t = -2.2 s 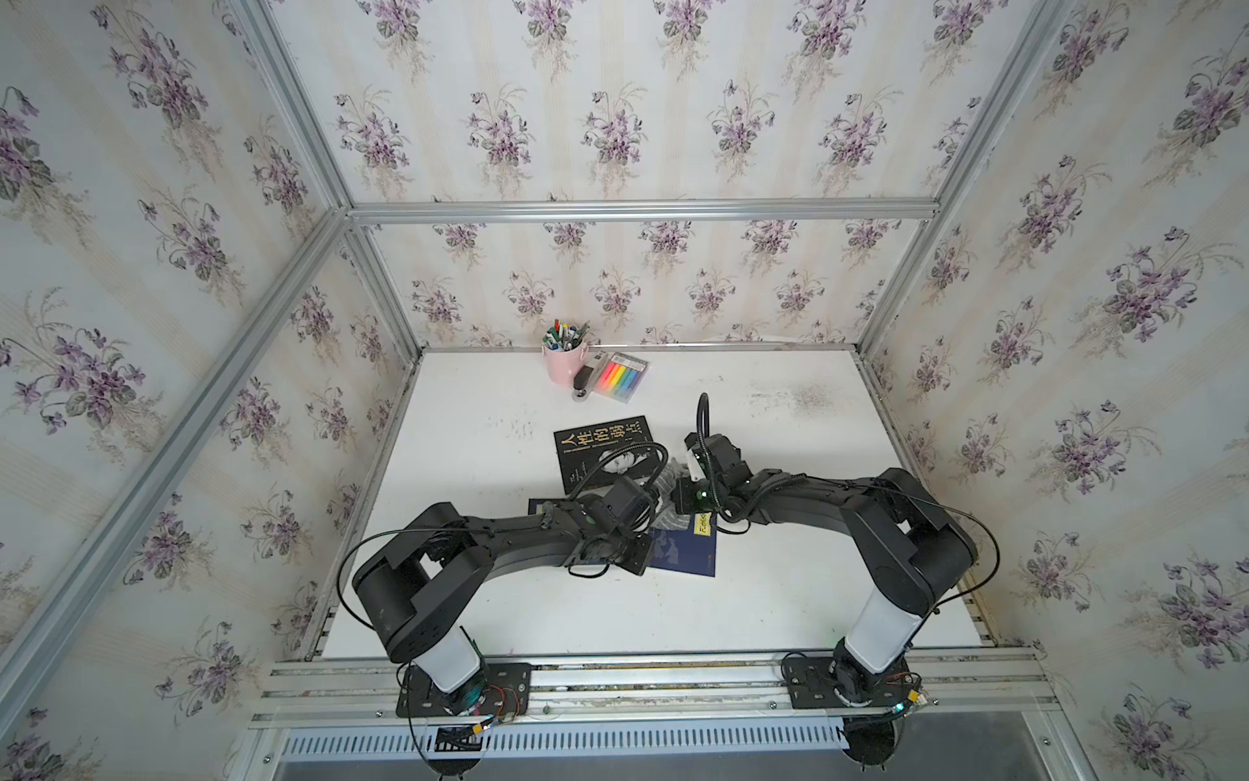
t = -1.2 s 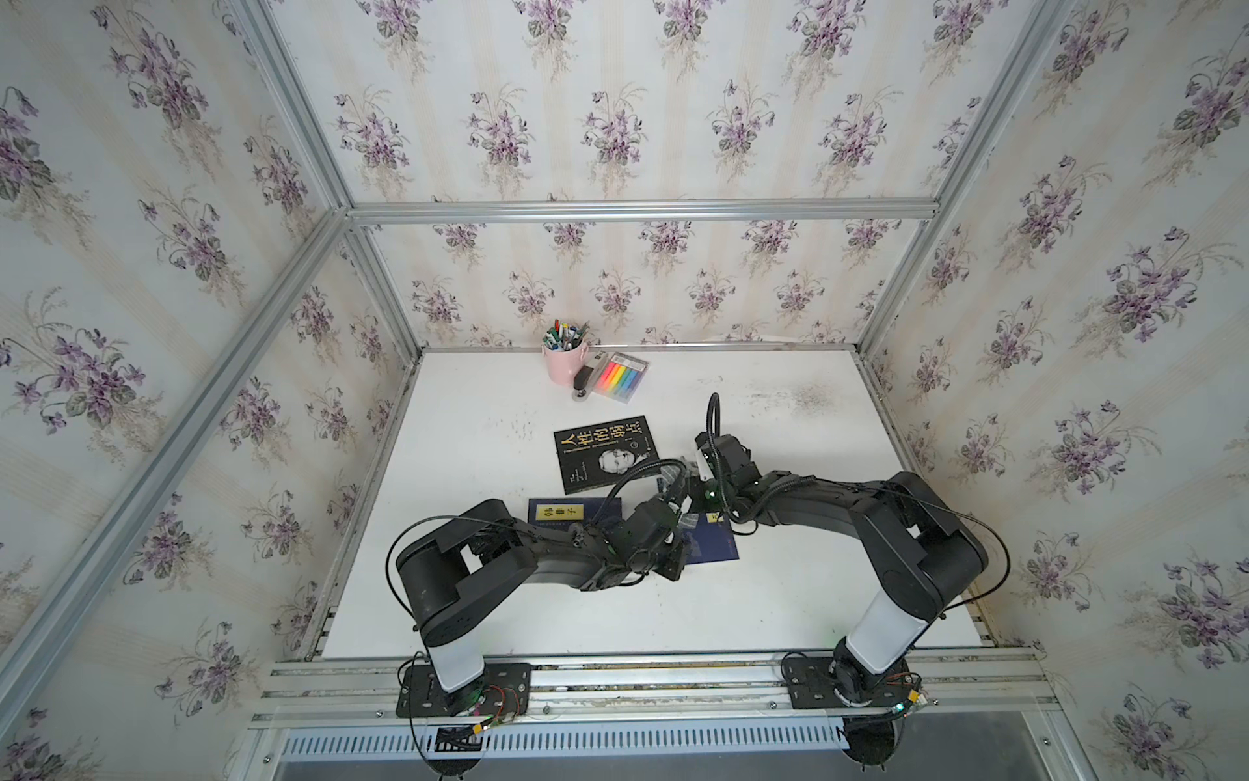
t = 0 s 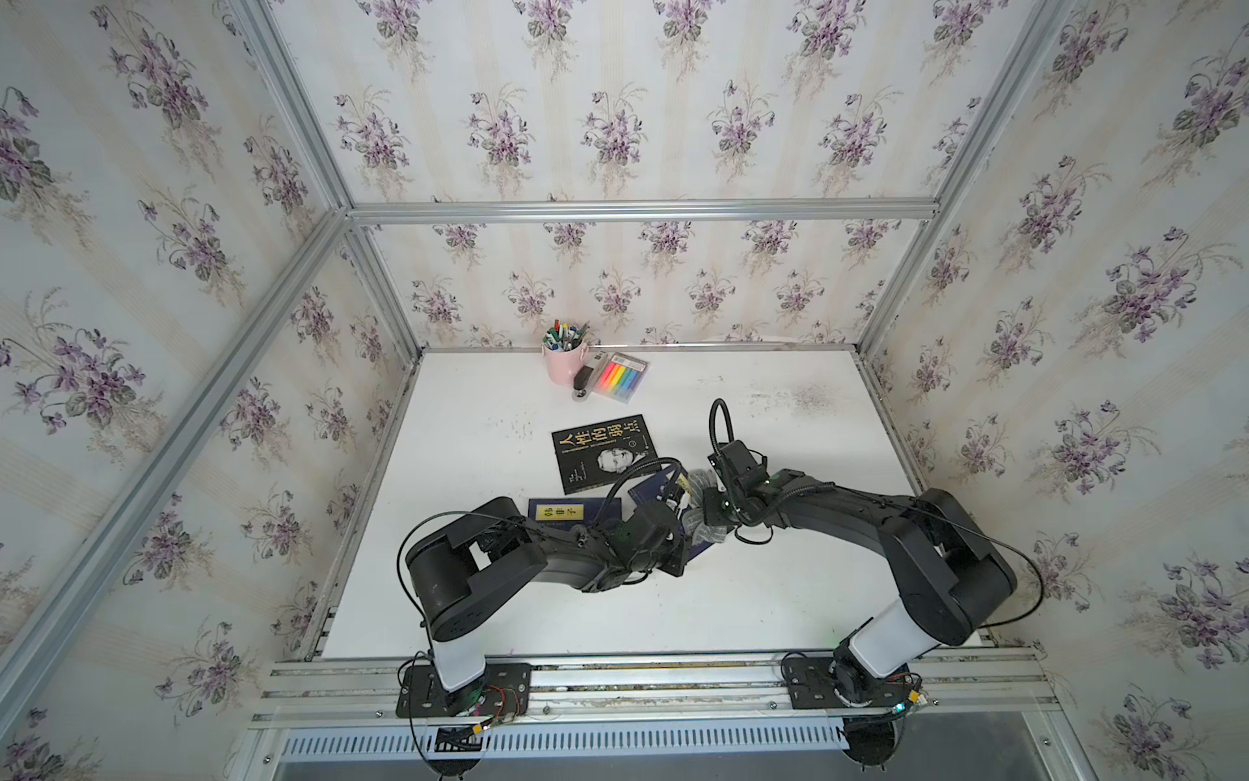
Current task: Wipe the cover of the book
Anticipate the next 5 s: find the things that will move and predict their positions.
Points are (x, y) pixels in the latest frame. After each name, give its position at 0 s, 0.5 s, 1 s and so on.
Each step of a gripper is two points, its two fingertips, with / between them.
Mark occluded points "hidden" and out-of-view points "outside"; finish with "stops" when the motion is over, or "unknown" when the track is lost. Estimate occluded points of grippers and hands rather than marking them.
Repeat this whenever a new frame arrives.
grey cloth: (703, 506) (691, 478) (694, 481) (683, 484) (687, 501) (703, 510) (707, 513) (701, 517) (695, 517) (689, 519) (675, 529)
robot's left gripper: (686, 548)/(686, 548) (686, 547)/(686, 547) (683, 547)/(683, 547) (680, 548)/(680, 548) (680, 547)/(680, 547) (679, 547)/(679, 547) (680, 546)/(680, 546) (683, 541)/(683, 541) (669, 520)/(669, 520) stops
robot's right gripper: (712, 510)/(715, 510) (695, 485)/(697, 485) (704, 490)/(706, 490) (690, 481)/(692, 481) (691, 509)/(692, 509) (713, 523)/(715, 523) (721, 520)/(723, 520) (708, 528)/(709, 527) (703, 528)/(705, 528) (697, 527)/(699, 527) (678, 538)/(680, 538)

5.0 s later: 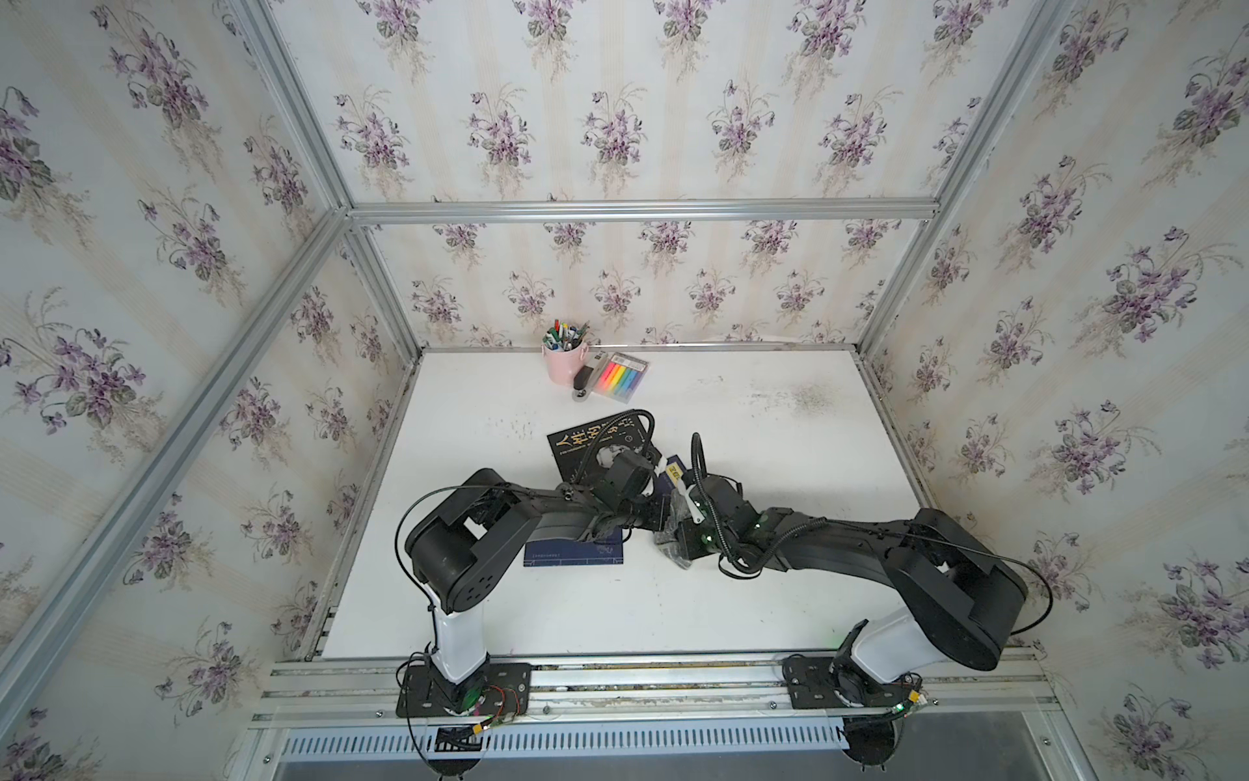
grey cloth: (675, 529) (700, 528) (690, 536) (693, 528) (689, 514) (684, 514) (678, 516) (657, 494) (643, 482) (662, 500) (663, 500)
robot's left gripper: (669, 514)/(669, 514) (666, 513)/(666, 513) (666, 513)/(666, 513) (662, 508)/(662, 508) (646, 496)/(646, 496) (626, 477)/(626, 477) (630, 474)/(630, 474) (637, 470)/(637, 470) (639, 472)/(639, 472) (624, 477)/(624, 477) (618, 473)/(618, 473)
robot's right gripper: (678, 538)/(680, 538) (716, 531)/(718, 531) (699, 540)/(701, 539) (698, 533)/(700, 533) (698, 515)/(700, 515) (693, 515)/(694, 515) (685, 520)/(687, 519) (664, 499)/(666, 499) (649, 485)/(651, 485) (670, 507)/(672, 507) (672, 509)/(674, 509)

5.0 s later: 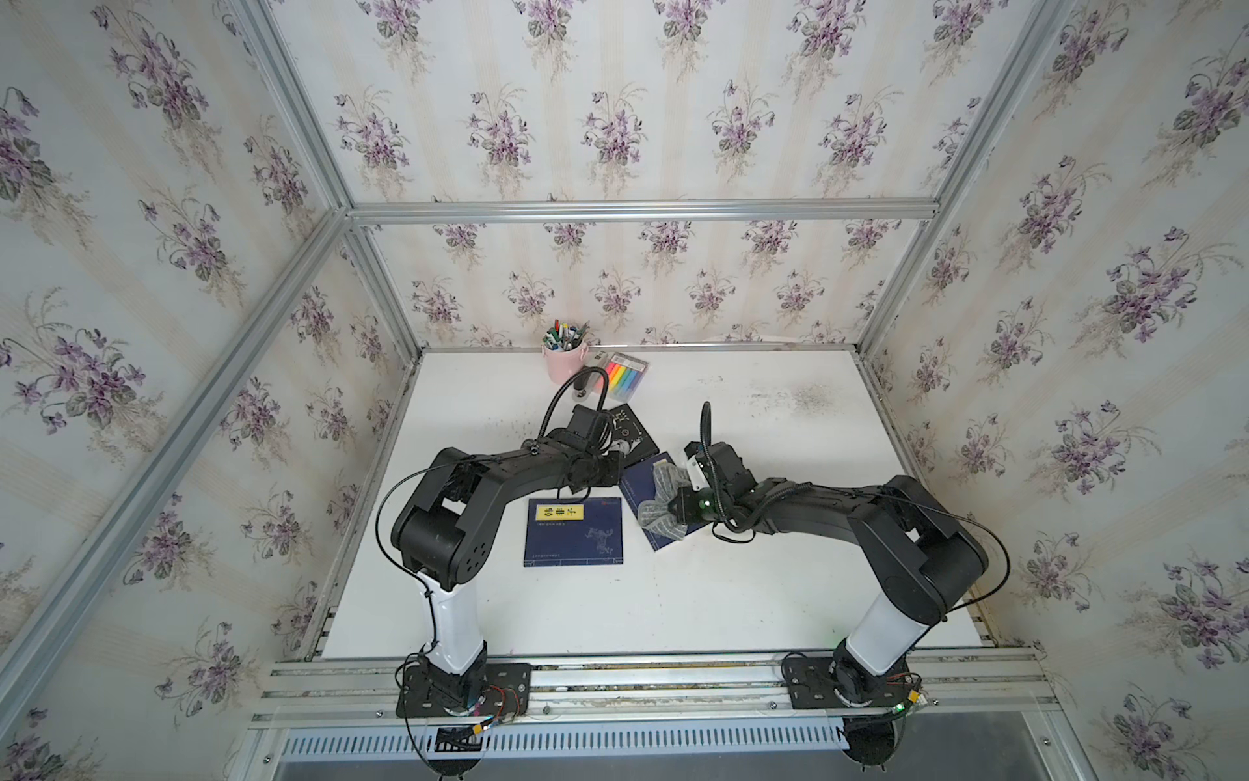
grey cloth: (663, 500) (662, 500) (641, 483) (644, 472) (665, 465) (685, 458) (695, 464) (694, 473) stops
blue book with yellow label: (663, 500) (663, 500) (663, 500) (671, 496) (684, 490) (697, 485) (703, 482) (703, 482) (703, 482) (705, 482) (736, 490)
black book with gold lettering: (601, 445) (597, 443) (597, 443) (597, 443) (596, 442) (596, 442) (595, 441) (595, 441) (600, 445) (613, 455) (654, 471)
robot's left gripper: (618, 473)/(618, 473) (615, 472)/(615, 472) (616, 472)/(616, 472) (620, 477)/(620, 477) (620, 481)/(620, 481) (614, 464)/(614, 464) (571, 436)/(597, 435) (566, 408)/(595, 406) (566, 414)/(595, 410) (587, 435)/(612, 432) (625, 460)/(648, 464)
robot's right gripper: (672, 509)/(674, 509) (669, 508)/(671, 508) (640, 488)/(642, 488) (648, 470)/(650, 471) (679, 462)/(681, 463) (698, 453)/(700, 454) (706, 465)/(707, 465) stops

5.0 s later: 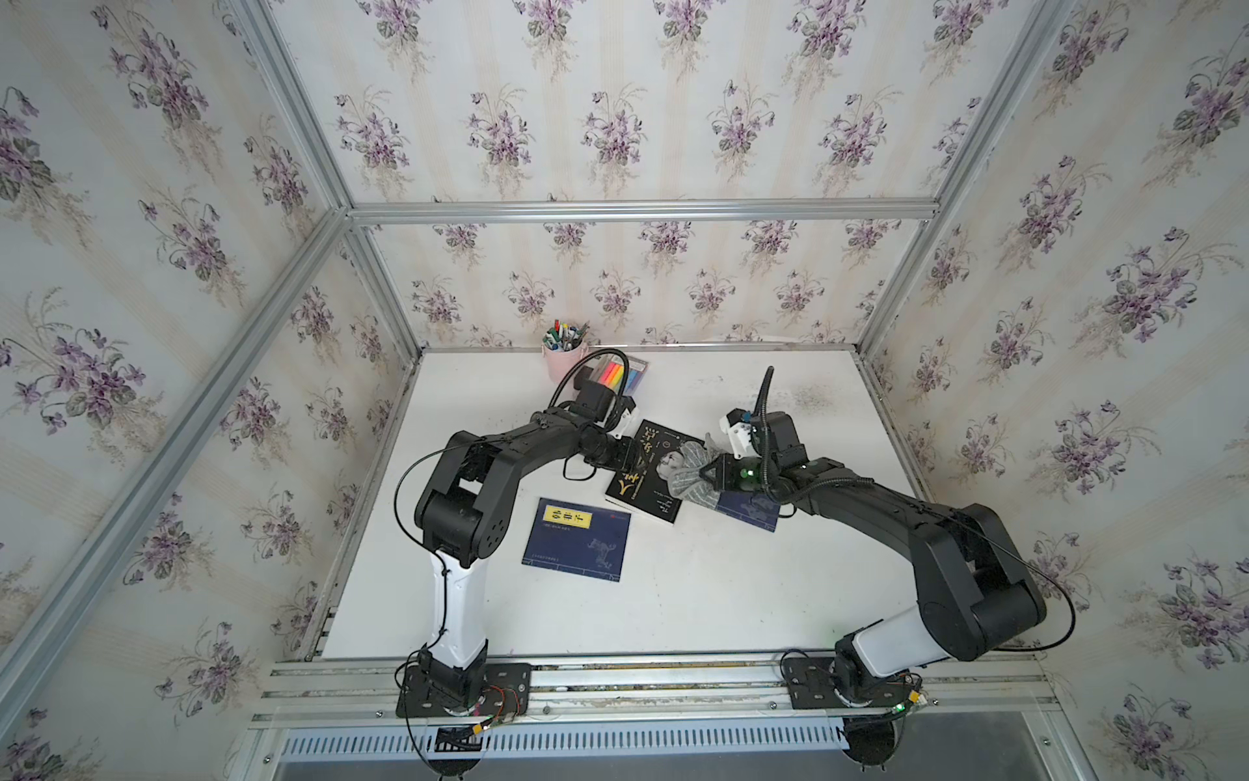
grey cloth: (689, 473) (681, 443) (671, 474) (663, 494) (660, 494) (657, 501) (650, 511) (640, 521) (638, 523) (666, 503) (700, 479)
blue book with yellow label: (736, 490) (742, 492) (742, 492) (746, 492) (746, 492) (755, 499) (764, 506) (767, 510) stops
black book with gold lettering: (654, 471) (660, 474) (657, 477) (648, 488) (648, 488) (648, 491) (653, 493) (658, 496) stops
robot's left gripper: (625, 460)/(648, 464) (623, 463)/(646, 466) (643, 477)/(643, 477) (653, 484)/(653, 484) (641, 477)/(641, 477) (637, 482)/(637, 482) (645, 480)/(645, 480) stops
robot's right gripper: (702, 472)/(703, 472) (686, 440)/(688, 440) (680, 482)/(682, 482) (668, 505)/(669, 505) (668, 508)/(669, 508) (668, 509)/(669, 509) (658, 525)/(659, 524) (645, 532)/(646, 531) (646, 530)/(648, 530) (674, 508)/(676, 508) (718, 481)/(719, 482)

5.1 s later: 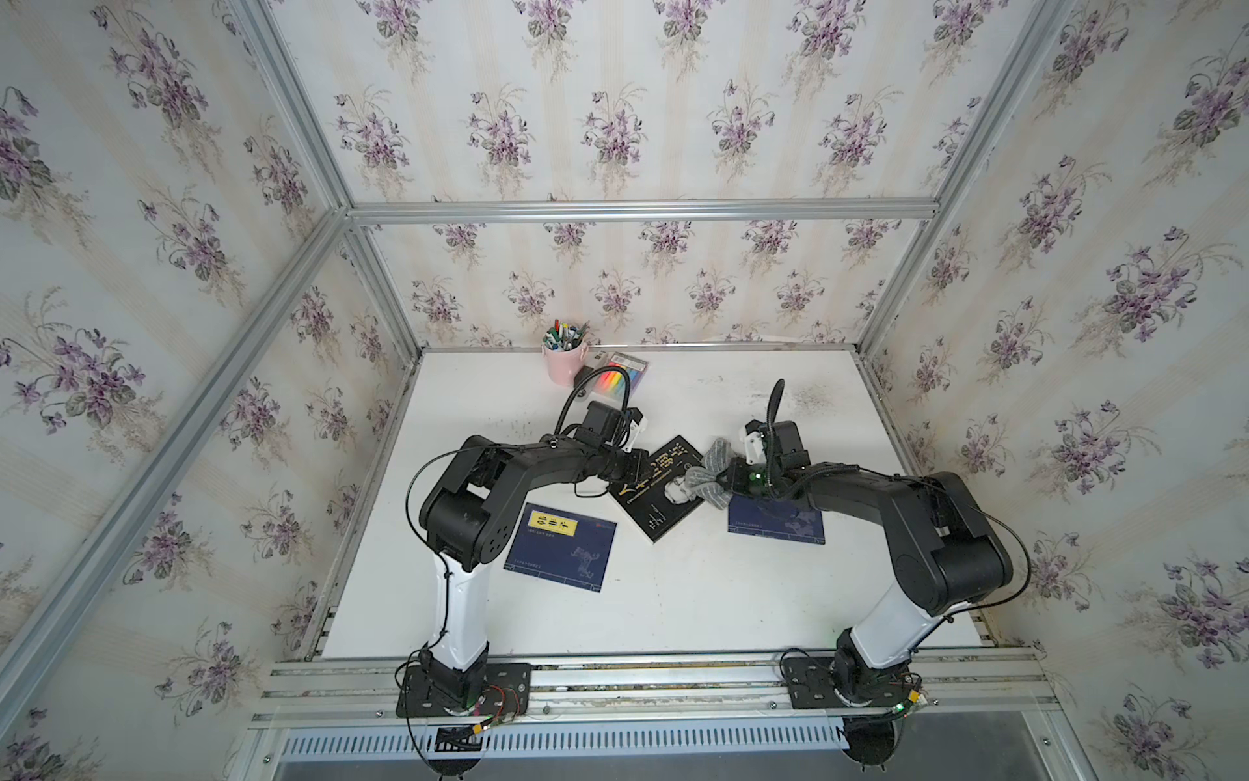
grey cloth: (706, 474) (687, 476) (684, 474) (680, 472) (674, 472) (649, 490) (632, 498) (662, 477) (682, 461) (689, 453) (708, 473)
robot's right gripper: (720, 479)/(722, 480) (693, 484)/(695, 485) (641, 504)/(643, 504) (666, 489)/(667, 489) (686, 470)/(687, 470) (636, 502)/(638, 502) (634, 501)/(636, 501) (671, 481)/(672, 482) (684, 461)/(685, 461) (695, 455)/(697, 455) (716, 477)/(718, 477)

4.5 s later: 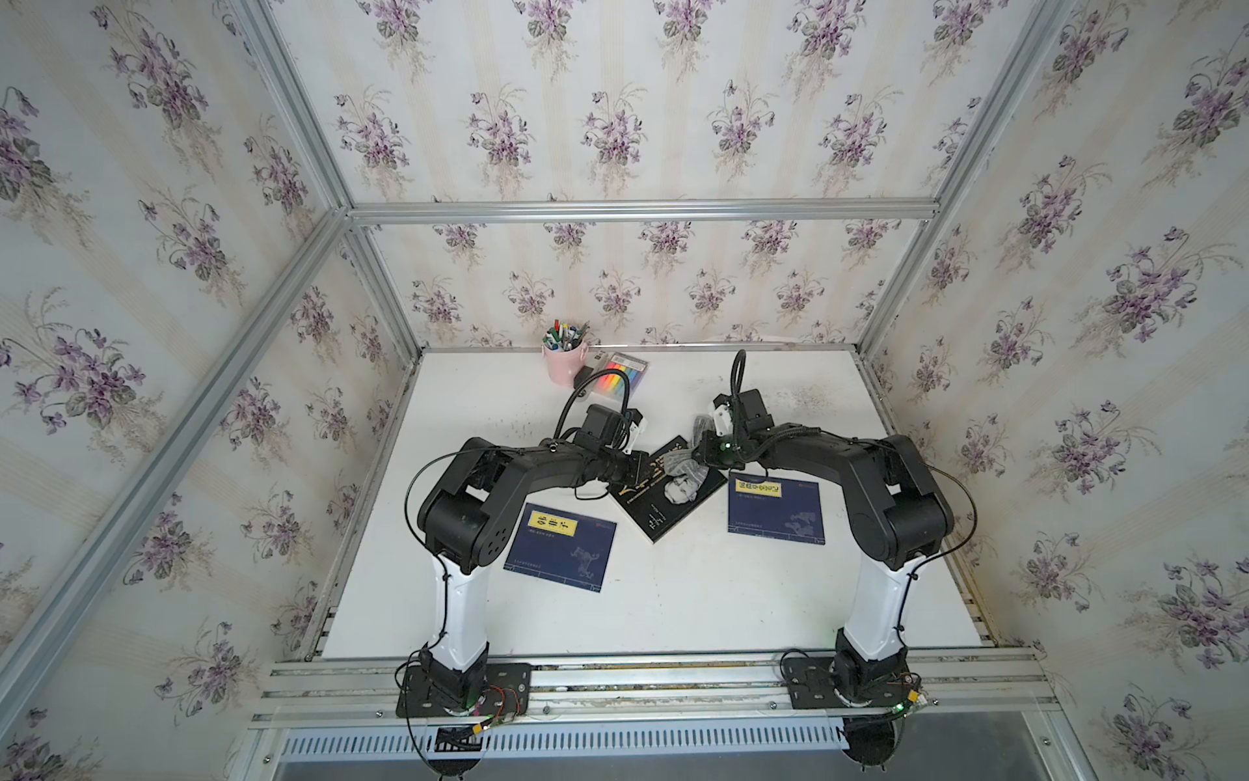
grey cloth: (689, 453) (708, 473) (714, 480) (703, 466) (689, 456) (673, 448) (649, 459) (628, 469) (652, 458) (672, 444) (671, 441)
robot's left gripper: (650, 476)/(650, 476) (650, 476)/(650, 476) (650, 475)/(650, 475) (635, 477)/(635, 477) (614, 510)/(614, 510) stops
robot's right gripper: (695, 455)/(697, 455) (716, 477)/(718, 477) (722, 484)/(724, 484) (716, 461)/(718, 461) (688, 455)/(690, 455) (677, 449)/(679, 450) (644, 466)/(646, 466) (617, 488)/(619, 487) (652, 469)/(653, 469) (686, 442)/(687, 442) (675, 448)/(676, 448)

